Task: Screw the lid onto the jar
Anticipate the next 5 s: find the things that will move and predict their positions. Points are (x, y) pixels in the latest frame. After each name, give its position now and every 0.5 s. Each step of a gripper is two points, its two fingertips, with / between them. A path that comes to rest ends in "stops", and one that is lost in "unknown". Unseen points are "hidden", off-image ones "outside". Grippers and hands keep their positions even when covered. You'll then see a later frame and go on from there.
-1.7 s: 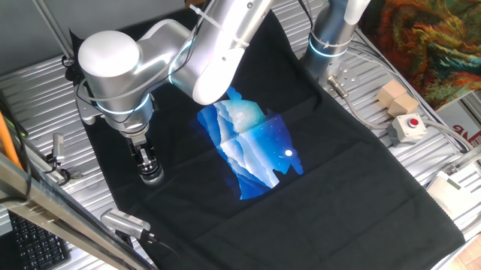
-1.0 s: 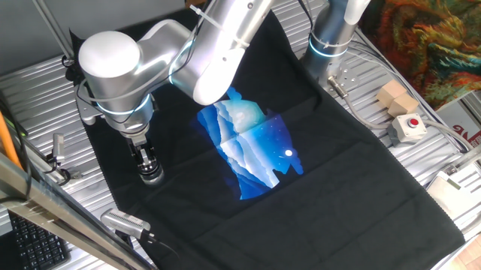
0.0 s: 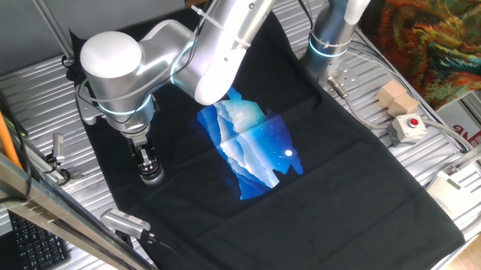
gripper: (147, 165)/(144, 159) (148, 168)/(143, 155) (150, 172)/(141, 149) (149, 171)/(139, 148) (154, 157)/(144, 133) (168, 144)/(155, 121) stops

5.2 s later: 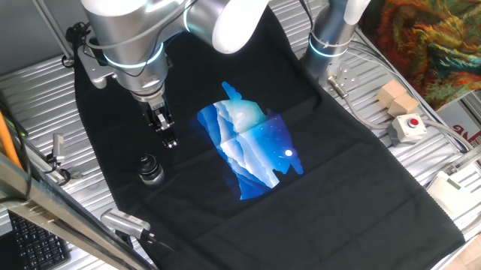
gripper: (169, 144)/(155, 121) (169, 144)/(155, 121) (169, 143)/(156, 121) (169, 143)/(155, 121) (168, 144)/(155, 121) (168, 144)/(154, 122) (167, 146)/(150, 125) (165, 145)/(146, 134) (155, 148)/(135, 141) (149, 155)/(129, 148) (148, 157)/(128, 149)

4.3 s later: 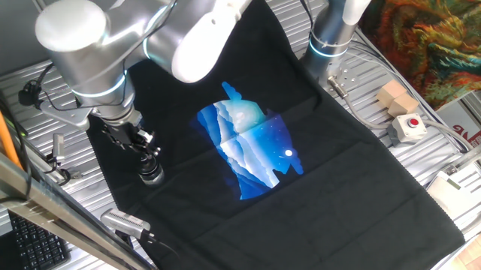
gripper: (148, 155)/(128, 147) (148, 157)/(128, 149) (148, 157)/(128, 150) (148, 159)/(128, 151) (149, 161)/(130, 153) (152, 161)/(133, 153) (153, 162)/(134, 154) stops

